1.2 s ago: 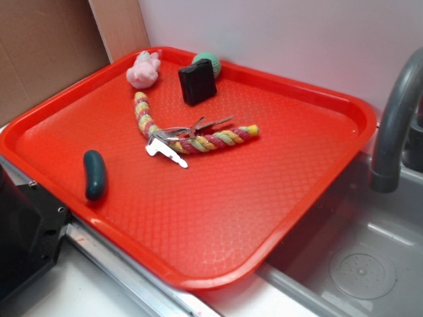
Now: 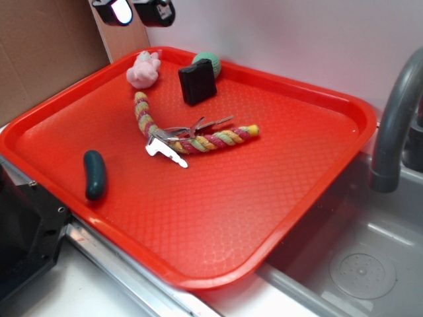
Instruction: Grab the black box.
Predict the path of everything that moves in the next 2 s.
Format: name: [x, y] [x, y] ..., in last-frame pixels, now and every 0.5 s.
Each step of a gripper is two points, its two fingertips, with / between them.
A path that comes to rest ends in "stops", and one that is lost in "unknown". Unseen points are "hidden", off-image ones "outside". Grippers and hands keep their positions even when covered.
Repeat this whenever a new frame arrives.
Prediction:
black box: [198, 82] [198, 82] [198, 82] [195, 81] [189, 79]
robot's right gripper: [131, 24]/[163, 24] [136, 29]/[169, 29] [169, 74]/[198, 84] [187, 78]/[208, 86] [168, 60]/[189, 66]

